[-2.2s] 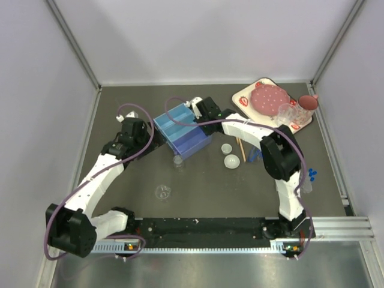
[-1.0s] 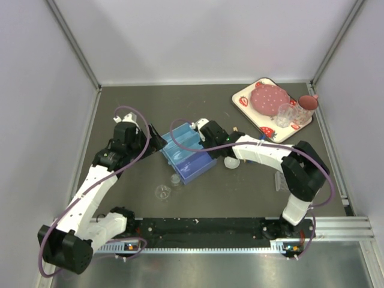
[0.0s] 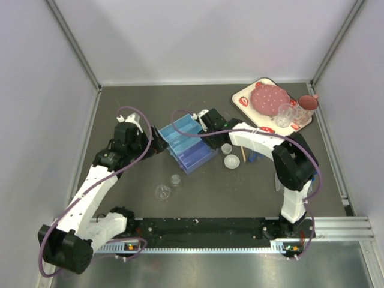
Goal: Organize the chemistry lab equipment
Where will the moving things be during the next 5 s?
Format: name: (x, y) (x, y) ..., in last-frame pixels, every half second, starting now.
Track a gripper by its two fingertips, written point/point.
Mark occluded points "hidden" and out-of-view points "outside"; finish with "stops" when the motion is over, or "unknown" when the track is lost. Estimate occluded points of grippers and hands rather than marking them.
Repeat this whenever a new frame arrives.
robot's left gripper: (150, 152)/(167, 144) (148, 150)/(166, 144) (130, 141)/(151, 134) (127, 144)/(147, 136) (125, 150)/(145, 142) (123, 152)/(143, 144) (116, 155)/(136, 144) stops
robot's right gripper: (212, 147)/(220, 140) (200, 134)/(211, 124) (182, 176)/(192, 164) (167, 204)/(176, 193) (167, 198)/(178, 189) (180, 190)/(193, 181) (172, 183)/(188, 174) (168, 181)/(184, 173) (169, 180)/(184, 173) (170, 183)/(183, 176) (172, 185)/(184, 179)

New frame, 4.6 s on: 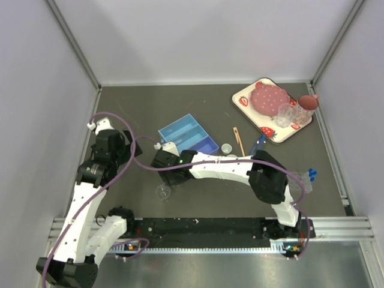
small clear glass jar: (176, 181) (176, 181) (176, 181) (176, 181) (181, 177) (199, 153) (206, 148) stops
robot's left gripper: (117, 156)/(137, 146) (117, 157)/(137, 147) (117, 157)/(137, 147) (117, 157)/(137, 147) (117, 157)/(137, 147) (121, 157)/(141, 149) (128, 160)/(148, 154) (129, 161)/(149, 156) (130, 161)/(150, 156) (133, 163)/(152, 158) (139, 168)/(153, 163)
robot's right gripper: (170, 183)/(183, 177) (173, 185)/(184, 179) (174, 185)/(183, 180) (175, 186)/(183, 181) (176, 177)/(186, 172) (196, 149)/(207, 146) (206, 146)/(215, 144) (201, 148)/(210, 145) (202, 148)/(210, 145) (201, 149)/(210, 147) (201, 149)/(214, 146)

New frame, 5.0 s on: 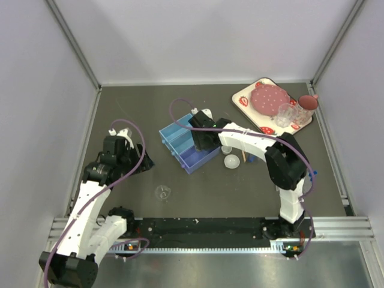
clear glass flask: (163, 192) (163, 192) (163, 192) (163, 192) (162, 192) (162, 190) (171, 160) (191, 157) stops
robot's left gripper: (139, 168)/(153, 164) (142, 171)/(152, 167) (145, 185)/(154, 181) (149, 197)/(159, 193) (151, 195)/(157, 193) (156, 192)/(156, 192) (167, 162)/(167, 162) (185, 158)/(185, 158) (188, 153)/(188, 153) (187, 156)/(187, 156) (185, 156)/(191, 155)
robot's right gripper: (201, 148)/(214, 145) (203, 139)/(217, 135) (208, 137)/(223, 133) (210, 145)/(225, 140) (212, 147)/(227, 142) (213, 149)/(228, 144) (214, 145)/(234, 139) (225, 142)/(248, 137) (226, 144)/(249, 139) (227, 147)/(249, 143) (232, 151)/(254, 148)

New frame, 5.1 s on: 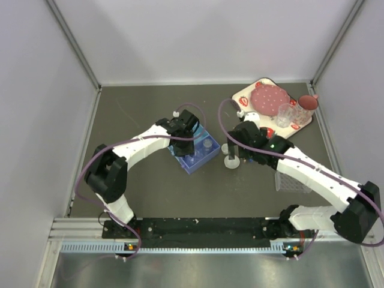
small white crucible: (226, 149) (226, 149) (226, 149) (227, 149) (227, 140) (213, 122) (201, 124) (195, 133) (194, 138) stops
robot's left gripper: (185, 156)/(192, 155) (180, 149)/(193, 148) (172, 143)/(193, 142) (167, 145)/(189, 144) (164, 146)/(186, 145) (162, 146)/(183, 145) (153, 145)/(175, 144) (147, 146)/(170, 145) stops
robot's right gripper: (233, 151)/(255, 148) (234, 148)/(249, 149) (229, 146)/(241, 146) (231, 149)/(235, 149) (234, 145)/(234, 145) (220, 114)/(220, 114) (203, 129)/(203, 129) (199, 134)/(199, 134) (198, 138)/(198, 138) (197, 139)/(199, 139) (199, 136)/(201, 136)

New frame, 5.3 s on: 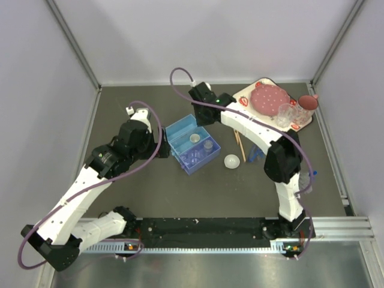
white evaporating dish: (232, 161) (232, 161) (232, 161) (232, 161) (232, 161) (232, 161) (231, 160) (229, 156) (210, 145) (190, 140) (182, 143)
robot's left gripper: (147, 148)/(169, 147) (148, 147)/(170, 147) (152, 147)/(174, 147) (157, 150)/(177, 150) (158, 152)/(178, 152) (159, 151)/(179, 151) (160, 151)/(180, 153) (161, 152)/(181, 153) (160, 151)/(180, 153) (156, 151)/(176, 153) (154, 153)/(175, 154)
robot's right gripper: (200, 124)/(203, 124) (224, 135)/(227, 134) (240, 165)/(243, 165) (239, 173)/(243, 174) (239, 169)/(243, 172) (237, 165)/(241, 168) (236, 165)/(238, 166) (236, 163)/(236, 163) (216, 143)/(216, 143) (196, 136)/(196, 136) (188, 142)/(188, 142)

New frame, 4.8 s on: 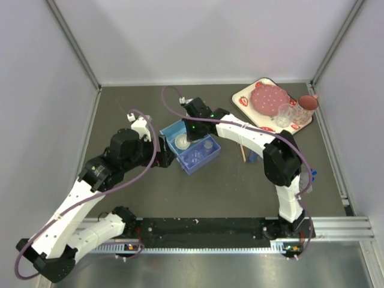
wooden test tube clamp: (239, 144) (239, 144) (239, 144) (239, 144) (239, 144) (239, 144) (239, 144) (239, 144) (240, 144) (240, 144) (232, 135)
robot's right gripper: (188, 140)/(188, 140) (186, 144)/(186, 144) (184, 148)/(185, 147) (183, 146)/(187, 144) (196, 128)/(203, 126) (227, 133)/(236, 133) (228, 133)/(241, 133) (232, 133)/(244, 131) (235, 136)/(243, 135) (239, 137)/(239, 137) (236, 137)/(236, 137)

